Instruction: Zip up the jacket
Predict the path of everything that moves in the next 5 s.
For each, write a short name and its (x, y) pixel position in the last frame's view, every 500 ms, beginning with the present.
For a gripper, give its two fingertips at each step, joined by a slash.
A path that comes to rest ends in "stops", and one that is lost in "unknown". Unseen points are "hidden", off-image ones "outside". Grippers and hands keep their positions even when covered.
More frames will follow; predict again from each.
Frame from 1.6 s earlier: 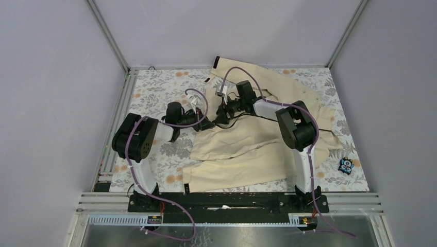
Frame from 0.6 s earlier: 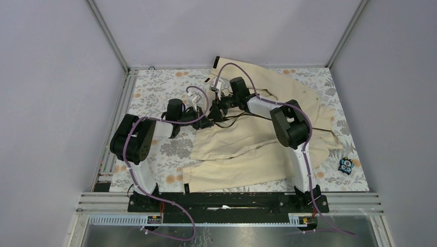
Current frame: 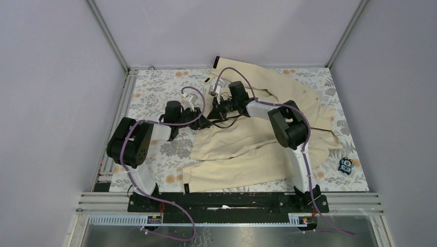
robot's left gripper: (209, 123)/(212, 123) (199, 122)/(207, 123) (205, 122)/(209, 123) (209, 123)/(211, 123) (211, 121)/(211, 121) (213, 121)/(213, 121) (213, 120)/(213, 120) (213, 119)/(213, 119) (216, 116)/(216, 116) (210, 115)/(210, 115) (209, 117)/(211, 118)
robot's right gripper: (207, 118)/(207, 118) (207, 116)/(207, 116) (209, 116)/(209, 116) (209, 114)/(209, 114) (211, 115)/(211, 115) (211, 111)/(211, 111) (210, 111)/(210, 111) (210, 110)/(210, 110) (208, 109)/(208, 109) stops

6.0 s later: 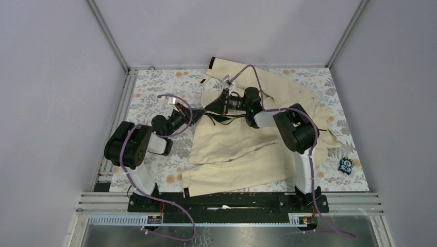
robot's right gripper: (205, 108)/(205, 108) (204, 109)/(204, 109) (204, 108)/(204, 108) (204, 108)/(204, 108) (204, 107)/(204, 107) (208, 106)/(214, 104) (220, 120)/(226, 118) (215, 132)/(220, 131) (210, 126)/(215, 125) (214, 125)/(215, 125) (216, 121)/(216, 121)

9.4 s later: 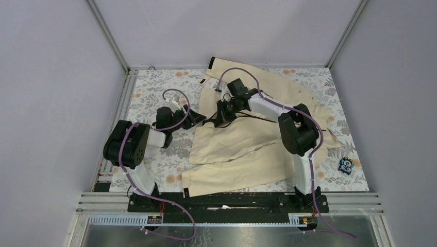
robot's right gripper: (216, 126)/(216, 126) (214, 127)/(214, 127) (213, 126)/(213, 126) (212, 119)/(212, 119) (215, 123)/(215, 123) (212, 123)/(212, 123) (210, 123)/(210, 123) (210, 125)/(210, 125) (209, 126)/(209, 126) (209, 123)/(209, 123) (206, 118)/(206, 118)

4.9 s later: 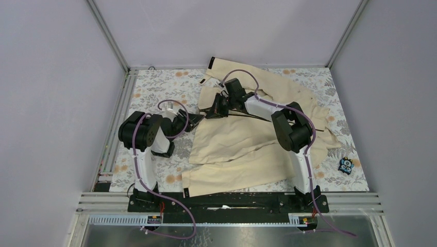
robot's left gripper: (202, 118)/(204, 115) (201, 117)/(203, 112) (202, 113)/(202, 109) (200, 111)/(201, 106) (202, 109)/(202, 109) (197, 110)/(197, 110) (198, 111)/(198, 110) (198, 113)/(198, 113) (198, 113)/(198, 113) (200, 113)/(202, 112) (190, 108)/(202, 105)
robot's right gripper: (206, 118)/(206, 118) (207, 118)/(207, 118) (206, 119)/(206, 119) (206, 119)/(206, 119) (206, 120)/(206, 120) (220, 117)/(220, 117) (242, 115)/(242, 115) (300, 123)/(300, 123) (338, 125)/(338, 125) (333, 119)/(349, 124) (289, 104)/(306, 109)

